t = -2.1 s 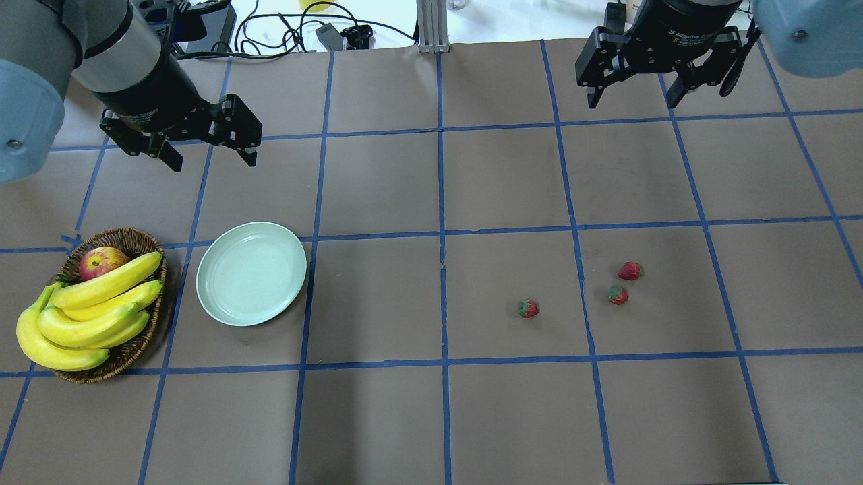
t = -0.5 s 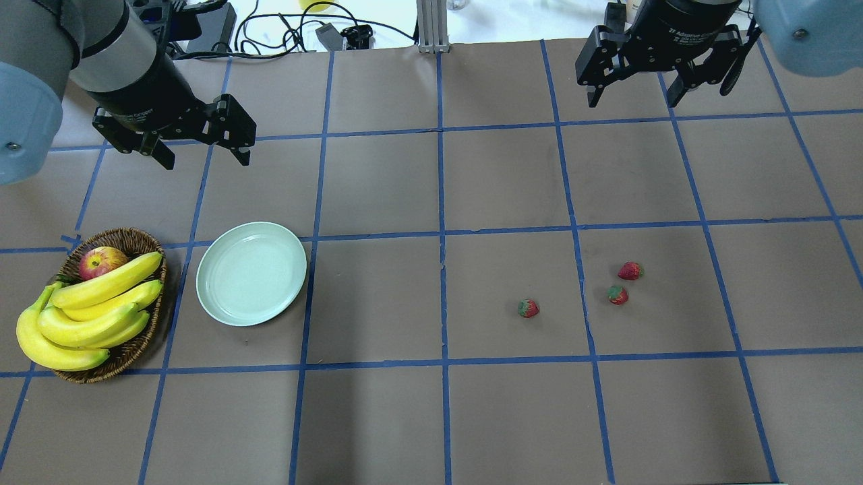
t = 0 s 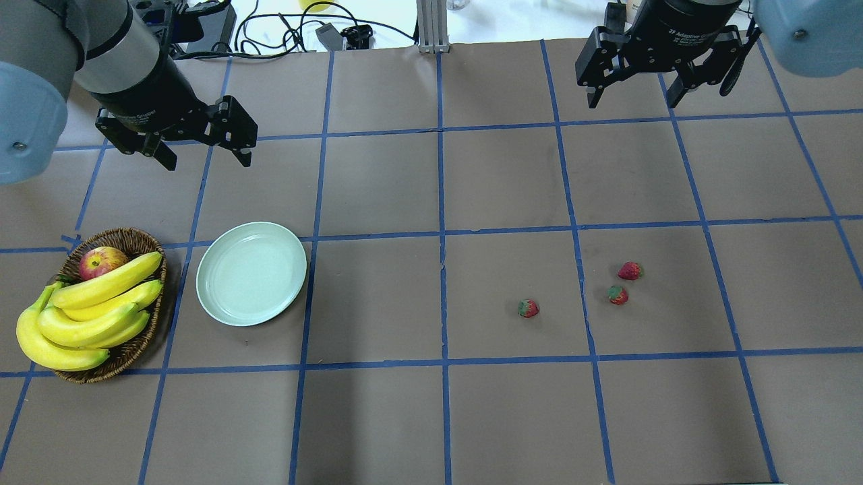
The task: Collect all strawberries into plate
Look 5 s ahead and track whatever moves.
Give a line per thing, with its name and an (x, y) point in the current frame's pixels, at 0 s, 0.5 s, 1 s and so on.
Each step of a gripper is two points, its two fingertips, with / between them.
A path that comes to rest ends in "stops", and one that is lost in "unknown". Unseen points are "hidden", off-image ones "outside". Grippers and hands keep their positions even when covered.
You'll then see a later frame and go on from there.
red strawberry: (529, 309) (529, 309) (529, 309) (529, 309) (529, 309) (529, 309) (526, 305) (485, 284) (426, 271) (403, 270) (385, 277)
robot's left gripper: (178, 166)/(246, 162) (183, 172)/(250, 167) (185, 176)/(251, 172) (186, 177)/(253, 172) (188, 177)/(254, 173) (188, 177)/(255, 172) (188, 177)/(254, 172) (188, 179)/(254, 173) stops
robot's right gripper: (593, 103)/(665, 103) (595, 114)/(667, 113) (574, 197)/(632, 193) (522, 283)/(574, 285) (505, 307)/(554, 309) (508, 312)/(547, 314) (515, 308)/(535, 309) (477, 289)/(496, 290) (415, 273)/(433, 274) (394, 272)/(412, 272) (386, 272)/(424, 272)

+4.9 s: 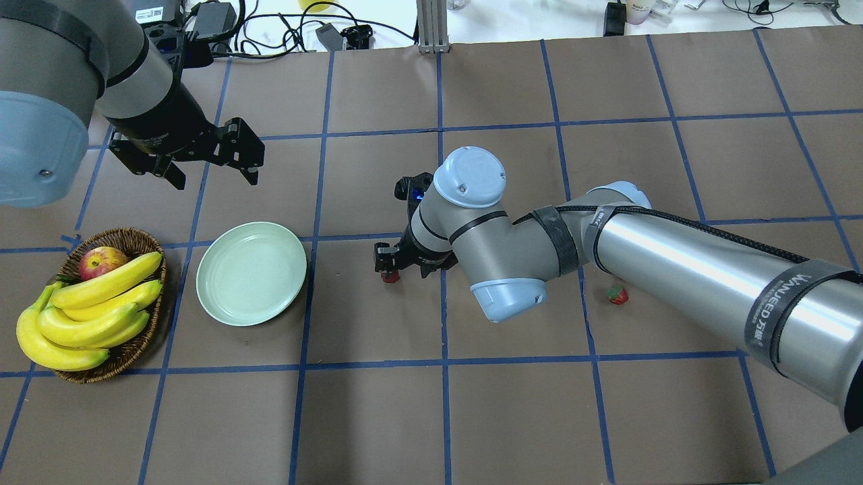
red strawberry: (390, 275) (359, 288) (360, 287) (360, 287) (360, 287) (360, 287) (360, 287) (357, 288) (351, 268) (315, 236) (255, 217)
red strawberry: (618, 294) (618, 294) (618, 294) (618, 294) (618, 294) (618, 294) (618, 294) (618, 294) (609, 287) (549, 277) (452, 269)
robot's left gripper: (187, 184)/(253, 179) (186, 182)/(252, 177) (189, 183)/(255, 178) (238, 198)/(296, 187) (316, 252)/(364, 233) (327, 287)/(373, 265) (333, 301)/(376, 278) (342, 302)/(373, 286) (350, 288)/(365, 280) (326, 232)/(342, 224) (248, 227)/(266, 222)
robot's right gripper: (388, 273)/(420, 273) (406, 265)/(456, 262) (496, 252)/(549, 251) (562, 273)/(616, 282) (592, 282)/(643, 297) (592, 286)/(641, 302) (595, 291)/(636, 304) (603, 297)/(626, 304) (606, 293)/(624, 299) (550, 276)/(567, 280) (439, 268)/(456, 275)

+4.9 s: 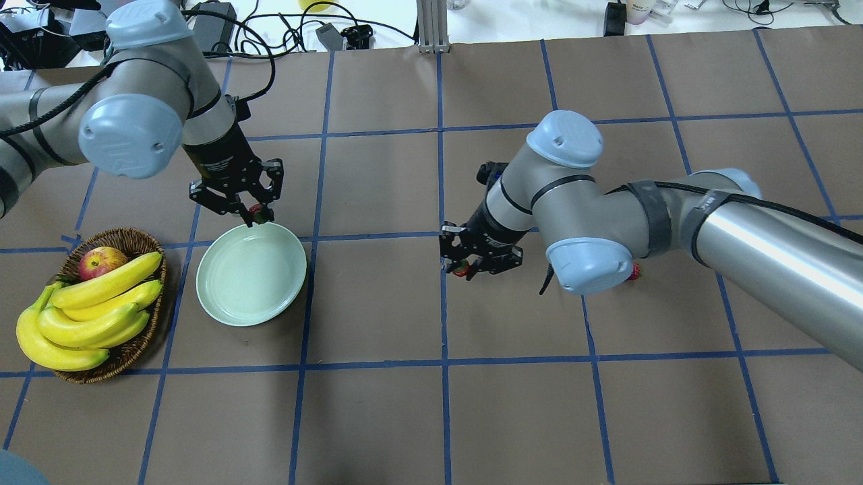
red strawberry: (258, 212) (237, 248) (241, 261) (278, 289) stops
red strawberry: (460, 268) (399, 273) (395, 285) (396, 291) (396, 291) (396, 291) (396, 291) (396, 291) (396, 291) (396, 291) hidden
red strawberry: (630, 271) (630, 271) (630, 271) (630, 271) (630, 271) (630, 271) (630, 271) (632, 272) hidden hidden (552, 158)
robot's left gripper: (255, 223)/(273, 218) (229, 259)/(246, 255) (234, 270)/(251, 266) (220, 264)/(262, 252) (254, 237)/(302, 217) (347, 238)/(394, 218) (371, 262)/(416, 262) (361, 272)/(404, 280) (372, 281)/(413, 290) (381, 292)/(408, 299) (385, 285)/(400, 289)
robot's right gripper: (453, 269)/(470, 275) (385, 274)/(402, 279) (379, 278)/(403, 284) (396, 256)/(446, 266) (510, 229)/(563, 233) (605, 259)/(656, 258) (615, 273)/(661, 275) (616, 280)/(651, 282) (616, 275)/(635, 275) (561, 248)/(579, 250) (541, 244)/(541, 244)

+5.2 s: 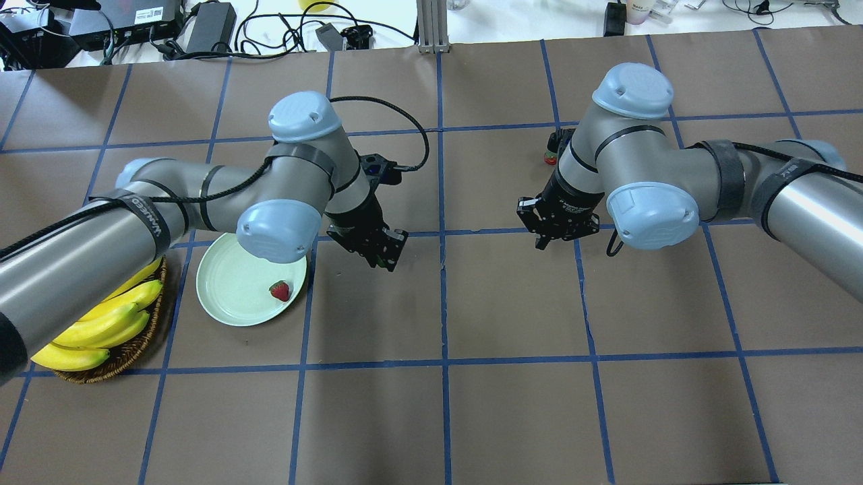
red strawberry: (552, 158) (511, 156) (503, 156) (499, 156) (496, 156) (496, 156) (496, 156) (488, 156) (453, 165) (417, 231) (387, 290)
robot's left gripper: (376, 265)/(391, 268) (284, 218)/(299, 217) (224, 231)/(238, 230) (229, 262)/(244, 259) (206, 252)/(250, 239) (180, 238)/(231, 219) (166, 244)/(221, 219) (168, 252)/(222, 225) (169, 252)/(224, 225) (170, 251)/(224, 222) (178, 255)/(231, 223)
robot's right gripper: (539, 245)/(539, 245) (539, 246)/(539, 246) (535, 237)/(536, 237) (497, 167)/(522, 171) (478, 133)/(519, 134) (479, 146)/(514, 143) (481, 154)/(510, 152) (482, 156)/(497, 155) (438, 169)/(454, 169) (378, 258)/(395, 258) (372, 287)/(399, 285)

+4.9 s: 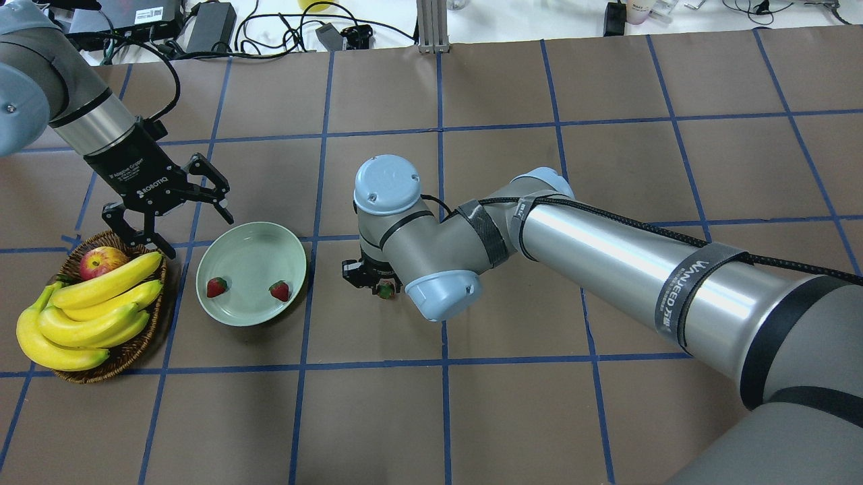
red strawberry: (386, 288) (390, 296) (390, 296) (390, 296) (390, 296) (390, 296) (389, 296) (374, 275) (347, 227) (266, 235) (240, 248)
robot's left gripper: (177, 255)/(230, 223) (182, 247)/(234, 216) (259, 214)/(311, 187) (336, 235)/(386, 214) (356, 276)/(404, 259) (362, 302)/(408, 288) (370, 311)/(406, 300) (381, 302)/(397, 297) (356, 244)/(372, 238) (249, 234)/(267, 230) (245, 272)/(261, 269)
robot's right gripper: (375, 288)/(396, 287) (374, 250)/(428, 249) (461, 205)/(523, 203) (566, 169)/(639, 164) (588, 136)/(665, 133) (579, 129)/(655, 124) (575, 132)/(650, 127) (575, 137)/(649, 132) (576, 138)/(650, 133) (574, 136)/(649, 131) (575, 131)/(650, 125)

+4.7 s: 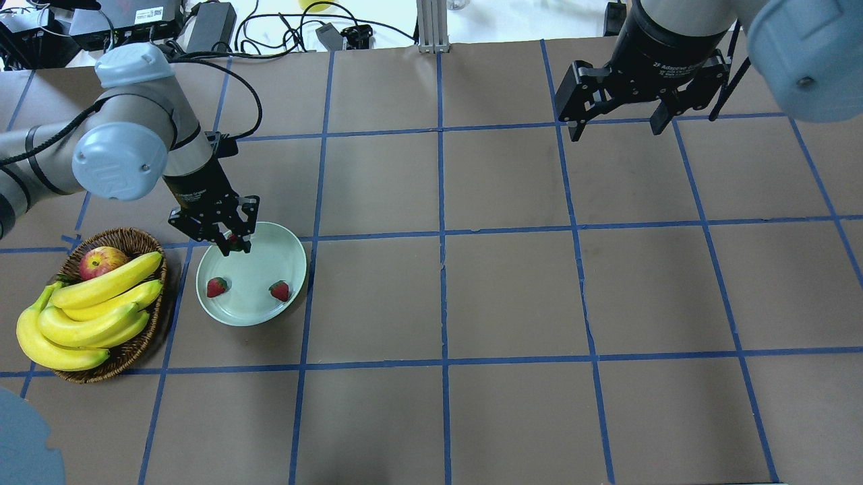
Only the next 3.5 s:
red strawberry: (236, 243) (242, 251) (248, 259) stops
robot's left gripper: (232, 251)/(250, 248) (250, 273)/(266, 269) (218, 256)/(262, 247) (169, 196)/(226, 187) (174, 144)/(239, 139) (210, 134)/(281, 138) (190, 147)/(264, 147) (167, 157)/(240, 149)

